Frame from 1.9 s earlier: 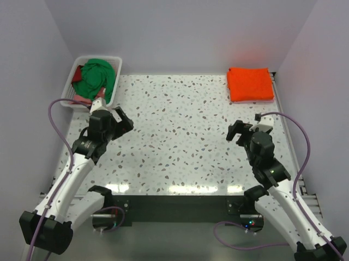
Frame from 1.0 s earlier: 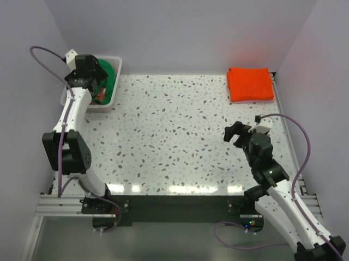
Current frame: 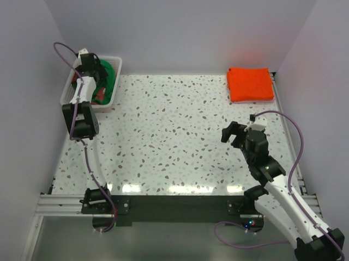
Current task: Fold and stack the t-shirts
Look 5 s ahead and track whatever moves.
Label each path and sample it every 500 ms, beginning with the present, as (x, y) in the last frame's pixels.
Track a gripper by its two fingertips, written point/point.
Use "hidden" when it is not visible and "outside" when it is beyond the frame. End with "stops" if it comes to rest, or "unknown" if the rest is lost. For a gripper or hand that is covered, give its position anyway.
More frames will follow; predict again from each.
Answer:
green t-shirt: (95, 79) (98, 78) (93, 56) (134, 86) (176, 116) (175, 121) (173, 125) (173, 125) (173, 125) (177, 125) (179, 126)
robot's left gripper: (91, 80)/(102, 74) (94, 73)/(94, 73) (80, 39)/(80, 39) (116, 43)/(116, 42) (170, 100)/(171, 100) (166, 108)/(180, 106) (134, 124)/(152, 118) (130, 142)/(147, 136) (133, 141)/(150, 135) (151, 142)/(166, 139) (166, 136)/(170, 135)
robot's right gripper: (224, 129)/(241, 133) (224, 130)/(242, 133) (223, 130)/(241, 133) (224, 130)/(242, 133) (223, 133)/(240, 135) (213, 140)/(229, 141) (186, 156)/(202, 150) (171, 162)/(186, 154) (184, 151)/(184, 151) (205, 131)/(205, 131) (206, 135)/(206, 135)

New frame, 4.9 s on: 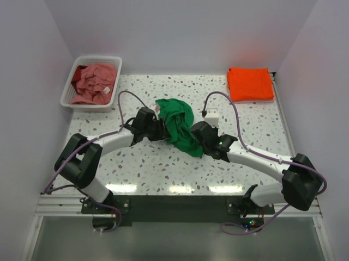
green t-shirt: (178, 126) (181, 124) (177, 118) (181, 112) (181, 123) (181, 129) (181, 127) (182, 128) (188, 131) (196, 137) (196, 137)
robot's left gripper: (164, 138)/(171, 136) (161, 127)/(161, 127) (132, 94)/(132, 94) (91, 86)/(91, 86) (122, 90)/(122, 90) (132, 108)/(149, 104) (117, 116)/(135, 109) (113, 136)/(130, 126) (113, 136)/(129, 125) (117, 147)/(133, 137) (119, 148)/(135, 139)
robot's right gripper: (206, 135)/(206, 135) (215, 132)/(215, 132) (242, 102)/(242, 102) (279, 87)/(279, 87) (254, 79)/(254, 79) (231, 88)/(234, 88) (211, 89)/(229, 89) (161, 147)/(176, 141) (175, 152)/(192, 148) (186, 152)/(203, 145) (179, 187)/(191, 174)

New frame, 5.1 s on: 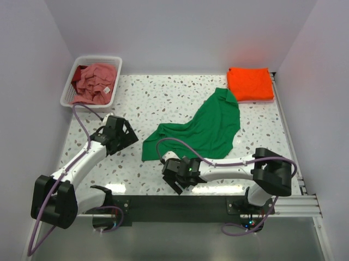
green t-shirt: (196, 137) (196, 137) (196, 137) (196, 136) (199, 130) (197, 130) (197, 130) (196, 130) (194, 129) (187, 116) (175, 95)
robot's left gripper: (119, 149)/(135, 139) (119, 149)/(135, 139) (119, 149)/(135, 139) (120, 149)/(136, 140) (135, 153)/(151, 147) (139, 157)/(152, 153) (144, 156)/(151, 153) (147, 157)/(147, 157) (135, 144)/(135, 144) (117, 97)/(117, 97) (68, 66)/(68, 66)
robot's right gripper: (179, 187)/(190, 175) (180, 185)/(188, 178) (181, 184)/(186, 180) (187, 177)/(187, 177) (207, 134)/(207, 134) (224, 118)/(224, 118) (225, 118)/(225, 118) (227, 118)/(227, 118) (231, 115)/(231, 115) (245, 90)/(245, 90) (274, 51)/(274, 51)

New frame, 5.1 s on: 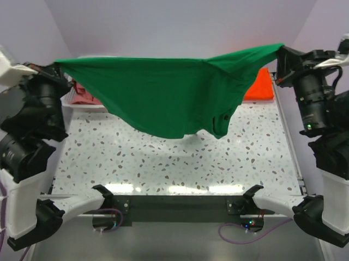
green t-shirt: (172, 90) (176, 114) (178, 138) (174, 140) (179, 131) (180, 130) (178, 128) (177, 127) (176, 128) (172, 129) (169, 131)
robot's left gripper: (55, 61)/(55, 61) (36, 56)/(36, 56) (114, 73)/(114, 73) (131, 90)/(131, 90) (131, 88)/(131, 88) (129, 88)/(129, 88) (122, 81)/(138, 78) (127, 87)/(144, 82) (120, 145)/(137, 138) (113, 154)/(129, 144) (104, 163)/(119, 151)
robot's right gripper: (282, 46)/(282, 46) (316, 53)/(316, 53) (244, 63)/(244, 63) (222, 78)/(222, 78) (217, 77)/(217, 77) (215, 78)/(215, 78) (205, 74)/(219, 73) (213, 88)/(232, 90) (195, 150)/(213, 146) (193, 171)/(210, 166) (186, 178)/(203, 172)

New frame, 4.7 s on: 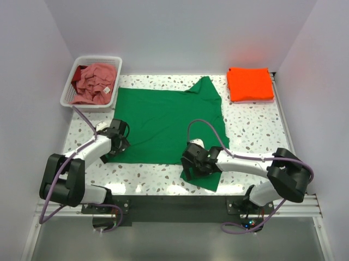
robot's left gripper: (107, 160)/(122, 149) (105, 159)/(119, 147) (109, 149)/(124, 138) (110, 151)/(125, 140) (111, 150)/(126, 139) (111, 150)/(126, 140) (111, 152)/(126, 142) (111, 152)/(126, 142) (112, 146)/(128, 136) stops
robot's right gripper: (189, 177)/(207, 172) (189, 156)/(208, 154) (219, 130)/(230, 133) (219, 130)/(221, 131) (204, 125)/(205, 125) (191, 130)/(205, 129) (204, 134)/(220, 136) (216, 137)/(233, 142) (207, 111)/(223, 115) (200, 106)/(215, 109) (206, 107)/(222, 110)

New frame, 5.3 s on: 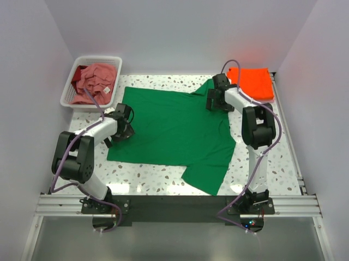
green t-shirt: (175, 132) (175, 132) (175, 132) (175, 132) (175, 132) (175, 132) (175, 132) (175, 132) (174, 128) (171, 107) (172, 95)
robot's left gripper: (111, 146)/(127, 137) (110, 141)/(125, 130) (103, 164)/(114, 153) (110, 156)/(111, 155) (112, 155)/(112, 155) (112, 156)/(112, 156) (112, 157)/(112, 157) (111, 158)/(111, 158) (109, 147)/(109, 147) (105, 108)/(105, 108) (83, 60)/(83, 60)
robot's right gripper: (212, 108)/(228, 110) (215, 115)/(232, 117) (201, 157)/(219, 155) (200, 163)/(219, 160) (197, 189)/(212, 178) (205, 196)/(215, 189) (205, 190)/(213, 187) (210, 188)/(210, 188) (215, 166)/(215, 166) (224, 103)/(224, 103) (252, 61)/(252, 61)

